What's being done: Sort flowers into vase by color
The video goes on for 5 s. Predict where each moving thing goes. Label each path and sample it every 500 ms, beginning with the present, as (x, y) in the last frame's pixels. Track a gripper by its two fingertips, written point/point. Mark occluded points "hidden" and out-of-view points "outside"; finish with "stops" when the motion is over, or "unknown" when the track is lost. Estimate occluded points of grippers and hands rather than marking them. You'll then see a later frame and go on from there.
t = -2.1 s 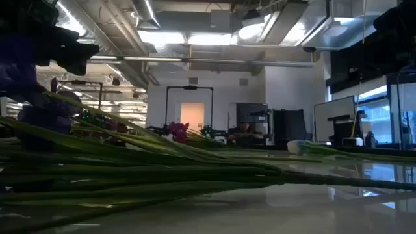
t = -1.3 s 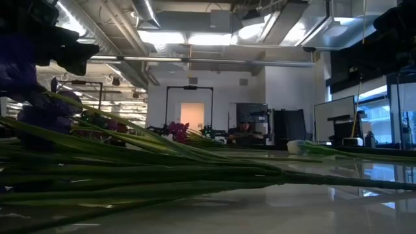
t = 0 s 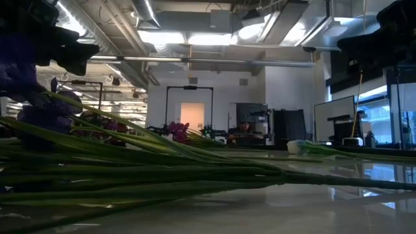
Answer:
pale blue tulip: (221, 151) (221, 151) (221, 151) (221, 151) (221, 151) (221, 151) (220, 150) (220, 150) (217, 123) (222, 56) (259, 24)
robot's left gripper: (98, 50)/(79, 39) (98, 50)/(79, 39) (98, 50)/(79, 39) (98, 50)/(79, 39) (98, 50)/(79, 39) (102, 50)/(85, 43) (96, 16)/outside outside outside outside outside
robot's right gripper: (338, 42)/(337, 43) (352, 55)/(351, 57) (327, 75)/(324, 78) (278, 62)/(275, 72) (207, 110)/(211, 112) (198, 150)/(202, 149) (194, 142)/(198, 143) (180, 154)/(188, 152) (183, 163)/(184, 162) (222, 43)/(223, 44) outside

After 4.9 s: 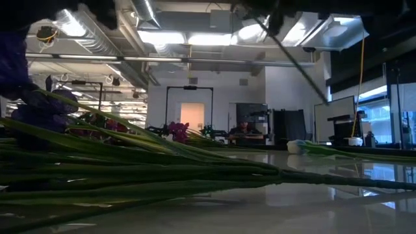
pale blue tulip: (263, 26) (240, 18) (240, 19) (239, 19) (237, 19) hidden hidden hidden hidden (60, 3) (61, 12)
robot's right gripper: outside outside outside outside outside outside outside outside outside outside/(199, 2) outside/(198, 9)

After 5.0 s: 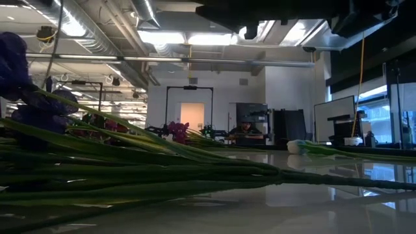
pale blue tulip: (61, 12) (51, 31) (59, 47) (71, 52) (76, 52) (79, 52) (83, 53) (88, 55) stops
clear glass vase: (43, 113) (43, 113) (43, 113) (43, 113) (44, 113) (45, 113) (49, 113) (54, 113) stops
robot's left gripper: outside (61, 19)/(59, 14) (31, 34)/(25, 21) (24, 67)/(18, 60) (30, 77)/(23, 75) (31, 81)/(27, 80) (43, 82)/(40, 82) (45, 84)/(42, 84) (49, 85)/(46, 84) (29, 58)/(24, 51) outside
robot's right gripper: outside/(198, 9) outside/(203, 13) outside (220, 8)/(227, 17) (220, 7)/(227, 17) (220, 7)/(227, 17) (220, 7)/(227, 17) (220, 6)/(227, 17) (219, 4)/(225, 15) (220, 3)/(225, 15) (253, 40)/(259, 46)

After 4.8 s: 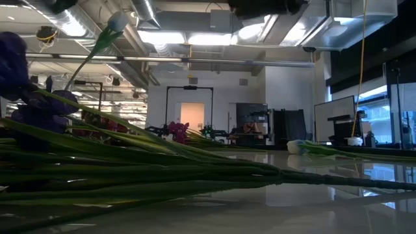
pale blue tulip: (335, 151) (335, 151) (335, 152) (338, 152) (334, 153) (287, 69) hidden hidden hidden hidden hidden
robot's right gripper: (231, 4)/(238, 14) (284, 91)/(291, 90) (281, 135)/(290, 132) (309, 139)/(317, 133) (312, 158)/(315, 157) (246, 41)/(246, 41) outside outside outside outside outside

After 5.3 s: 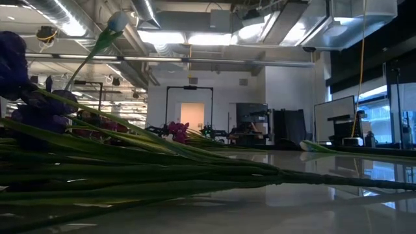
pale blue tulip: (90, 56) (90, 56) (90, 56) (90, 56) (90, 56) (90, 56) (95, 58) (99, 61) stops
pale blue tulip: hidden (66, 3) (72, 16) (63, 22) (55, 27) (47, 33) (54, 36) (60, 40) (65, 41) (69, 43) (69, 43)
clear glass vase: (57, 113) (57, 113) (57, 113) (57, 113) (57, 113) (57, 113) (64, 113) (71, 114) stops
robot's left gripper: outside outside (86, 4)/(86, 3) (57, 22)/(54, 14) (42, 27)/(40, 21) (43, 32)/(39, 27) (40, 37)/(35, 33) (56, 36)/(53, 33) (74, 13)/(75, 6) outside outside
robot's right gripper: outside outside outside outside/(226, 3) (255, 79)/(268, 77) (265, 93)/(278, 91) (263, 93)/(277, 92) (257, 90)/(271, 90) (253, 88)/(265, 89) (266, 96)/(278, 93) (302, 143)/(317, 139)

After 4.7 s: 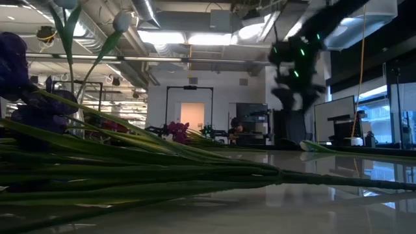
pale blue tulip: (341, 151) (336, 151) (304, 133) (262, 70) (245, 20) (245, 12) (247, 19) hidden hidden hidden (88, 13)
robot's right gripper: (285, 117)/(300, 114) (302, 149)/(314, 146) (281, 139)/(282, 139) (227, 17)/(227, 18) outside outside outside outside outside outside outside

